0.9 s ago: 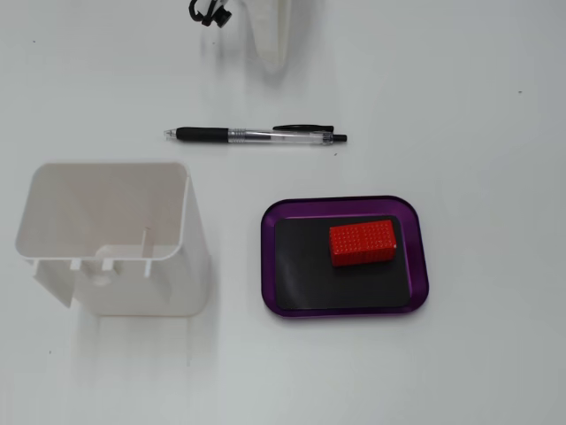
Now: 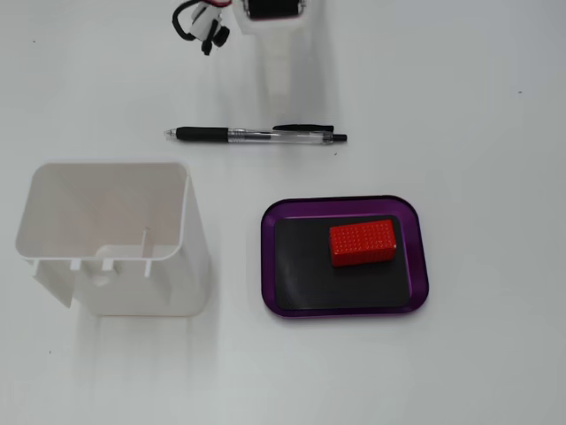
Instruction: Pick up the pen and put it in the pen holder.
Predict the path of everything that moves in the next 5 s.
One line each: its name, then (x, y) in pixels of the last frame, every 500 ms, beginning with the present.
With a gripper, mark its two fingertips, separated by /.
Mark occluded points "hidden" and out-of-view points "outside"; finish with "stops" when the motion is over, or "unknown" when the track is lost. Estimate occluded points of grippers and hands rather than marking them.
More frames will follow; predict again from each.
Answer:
black and clear pen: (256, 135) (256, 137) (256, 138) (255, 130) (253, 121) (226, 95) (193, 64) (119, 181) (133, 241) (140, 237) (139, 243)
white robot gripper: (279, 108)/(279, 94) (285, 158)/(287, 133) (281, 158)/(283, 135) (271, 146)/(273, 125) (261, 134)/(262, 116) (219, 106)/(231, 98) (169, 74)/(196, 78) (85, 185)/(130, 172) (101, 237)/(139, 227) (96, 232)/(151, 221) outside

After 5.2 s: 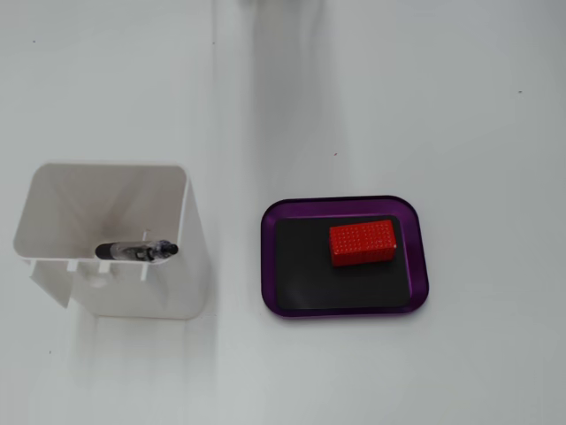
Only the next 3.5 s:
white robot gripper: outside (245, 31)/(252, 18) (256, 77)/(271, 56) (261, 81)/(275, 67) (270, 70)/(277, 65) stops

